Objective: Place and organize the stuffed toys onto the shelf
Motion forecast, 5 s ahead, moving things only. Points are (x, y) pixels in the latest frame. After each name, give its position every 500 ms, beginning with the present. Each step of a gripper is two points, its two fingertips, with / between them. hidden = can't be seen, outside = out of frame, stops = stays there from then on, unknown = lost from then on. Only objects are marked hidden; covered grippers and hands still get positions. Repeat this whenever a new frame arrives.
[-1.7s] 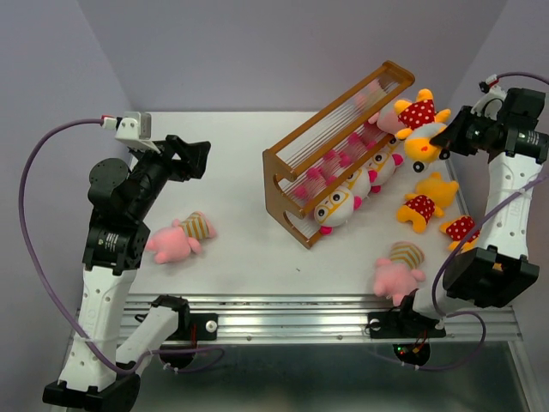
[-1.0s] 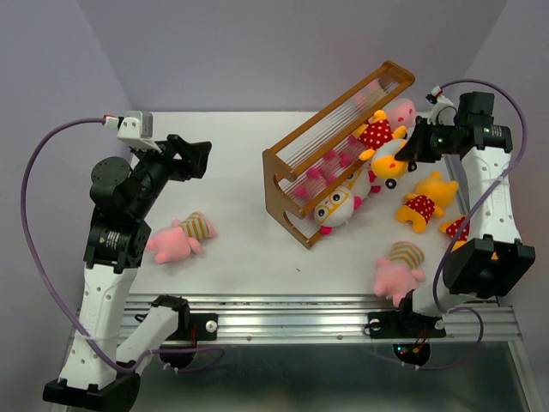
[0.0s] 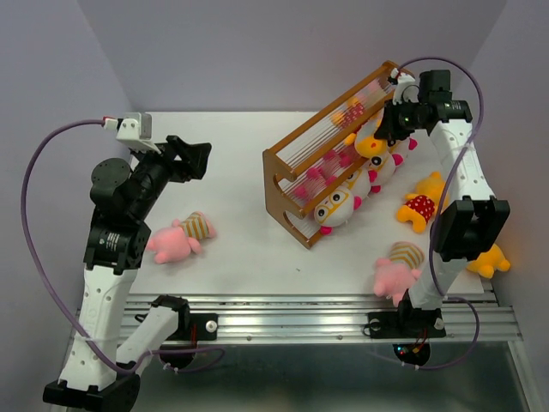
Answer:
orange plush toy in red polka-dot dress: (428, 201) (428, 201) (428, 201) (428, 201) (428, 201) (428, 201) (427, 202) (428, 176) (418, 144) (362, 130) (315, 154)
robot's left gripper: (182, 142)/(209, 143) (183, 143)/(210, 144) (183, 146)/(210, 147) (186, 148)/(212, 150) (188, 151)/(215, 150) (193, 166)/(218, 162) (203, 169)/(226, 166) (218, 162)/(237, 161) (242, 150)/(259, 152) (285, 127)/(303, 133) (304, 121)/(321, 130)
robot's right gripper: (374, 136)/(374, 136) (369, 135)/(378, 133) (366, 137)/(385, 132) (370, 133)/(393, 126) (398, 129)/(424, 123) (421, 175)/(447, 177) (410, 199)/(430, 206) (415, 202)/(415, 202) (423, 153)/(423, 153) (365, 147)/(365, 147) (321, 174)/(321, 174)

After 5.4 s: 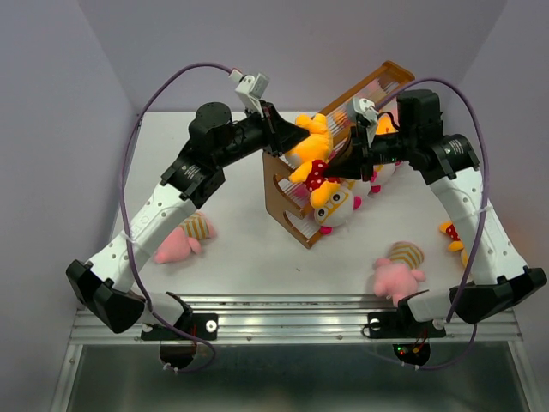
orange plush toy in red polka-dot dress: (369, 127) (369, 127) (369, 127) (369, 127) (369, 127) (369, 127) (369, 127) (368, 127) (366, 126) (365, 129) (404, 137)
orange plush toy in red polka-dot dress: (313, 157) (267, 140) (262, 130) (261, 125) (256, 125) (236, 133) (196, 155) (205, 185) (221, 189) (226, 178) (224, 186)
robot's left gripper: (308, 132)/(308, 132) (252, 112)/(252, 112) (241, 112)/(241, 112) (239, 120)/(239, 120) (238, 118)/(238, 118) (200, 109)/(200, 109) (179, 136)/(179, 136) (192, 168)/(192, 168) (184, 172)/(206, 163) (176, 164)/(199, 154) (172, 166)/(197, 156)
robot's right gripper: (321, 172)/(321, 172) (320, 154)/(325, 123) (283, 174)/(286, 134) (267, 141)/(280, 109) (272, 131)/(280, 112) (305, 131)/(328, 101) (407, 114)/(433, 114) (390, 132)/(407, 138) (388, 135)/(396, 139) (391, 134)/(391, 134) (425, 130)/(425, 130)

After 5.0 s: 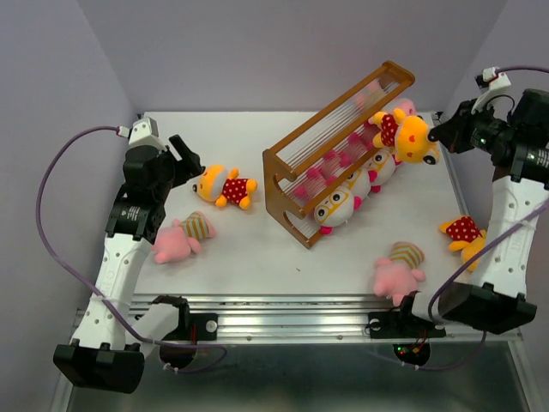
orange plush toy in red polka-dot dress: (407, 137) (437, 167) (440, 225) (425, 224) (414, 208) (410, 190) (409, 187) stops
pink plush toy in striped shirt: (399, 272) (399, 272) (399, 272) (399, 272) (399, 267) (395, 227) (379, 158) (340, 150) (346, 151) (339, 158) (327, 161)
robot's left gripper: (172, 166)/(197, 156) (169, 164)/(195, 156) (178, 164)/(206, 159) (197, 148)/(224, 150) (227, 153)/(253, 159) (236, 143)/(261, 150) (270, 109)/(294, 120) (315, 114)/(337, 128) (313, 113)/(335, 127) (317, 96)/(333, 113) (303, 105)/(324, 107)
robot's right gripper: (429, 130)/(429, 130) (459, 159)/(459, 159) (417, 201)/(438, 188) (388, 252)/(401, 240) (399, 259)/(402, 258) (404, 201)/(404, 201) (396, 130)/(396, 130) (345, 125)/(345, 125) (338, 116)/(338, 116) (330, 129)/(330, 129) (329, 130)/(329, 130)

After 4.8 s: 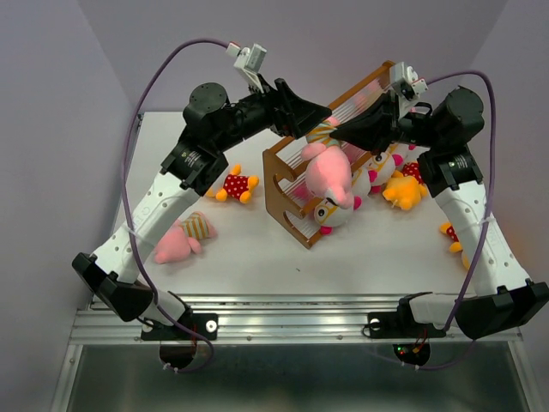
pink plush toy in striped shirt: (328, 163) (320, 155) (289, 134) (272, 119) (271, 113) (286, 94) (348, 80) (435, 105) (420, 139) (381, 152) (364, 146)
robot's left gripper: (309, 102)/(330, 109) (307, 111)/(323, 112) (305, 103)/(305, 103) (245, 76)/(245, 76) (244, 78)/(244, 78) (235, 81)/(235, 81) (202, 94)/(208, 72) (177, 114)/(196, 101) (181, 130)/(202, 118) (179, 133)/(201, 121) (178, 136)/(199, 123)
robot's right gripper: (329, 131)/(329, 131) (329, 130)/(329, 130) (322, 125)/(325, 113) (315, 134)/(330, 102) (283, 157)/(300, 122) (280, 132)/(280, 131) (370, 91)/(372, 90) (438, 124)/(439, 124) (406, 166)/(407, 167) (372, 179)/(372, 180) (358, 172)/(358, 173)

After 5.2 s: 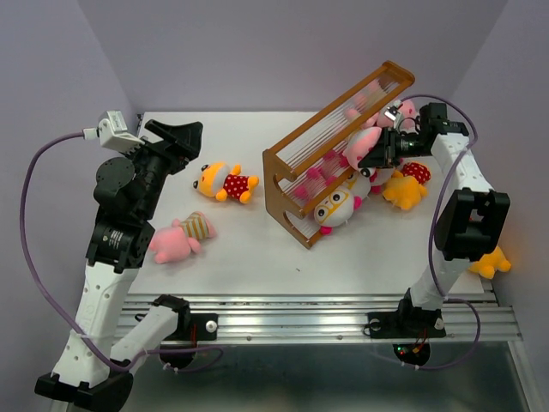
pink plush toy in striped shirt: (363, 140) (364, 138) (365, 136) (367, 133) stops
robot's left gripper: (178, 136)/(199, 123) (180, 136)/(200, 122) (179, 136)/(200, 122) (178, 136)/(198, 122) (179, 136)/(199, 123) (182, 136)/(202, 123) (182, 136)/(202, 123) (182, 137)/(202, 123) (182, 141)/(202, 127) (174, 166)/(194, 148) (184, 229)/(201, 214)
robot's right gripper: (358, 165)/(359, 166) (359, 161)/(366, 163) (363, 159)/(376, 160) (372, 156)/(388, 154) (377, 155)/(393, 151) (381, 149)/(392, 144) (380, 146)/(396, 140) (383, 143)/(402, 137) (384, 138)/(405, 128) (385, 139)/(404, 127) (382, 155)/(400, 144)

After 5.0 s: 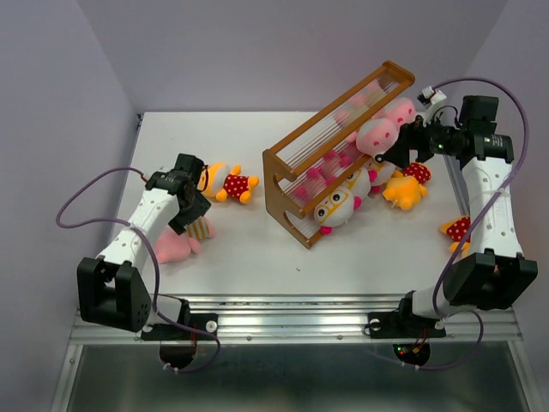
pink plush toy in striped shirt: (181, 239) (183, 234) (199, 155) (257, 141) (326, 148) (321, 147) (317, 145) (316, 140) (323, 114) (339, 93) (342, 96)
robot's left gripper: (184, 230)/(200, 215) (193, 229)/(193, 229) (201, 161)/(201, 161) (280, 131)/(280, 131) (321, 160)/(321, 161) (313, 158)/(313, 158) (309, 154)/(309, 154) (307, 148)/(306, 149) (264, 112)/(275, 120) (276, 102)/(302, 117) (317, 104)/(343, 122)
robot's right gripper: (381, 155)/(400, 145) (382, 153)/(400, 142) (382, 142)/(391, 123) (361, 141)/(361, 110) (336, 135)/(333, 94) (328, 157)/(322, 116) (326, 172)/(319, 128) (311, 143)/(311, 143) (327, 114)/(327, 114) (343, 111)/(343, 111) (346, 110)/(346, 110)

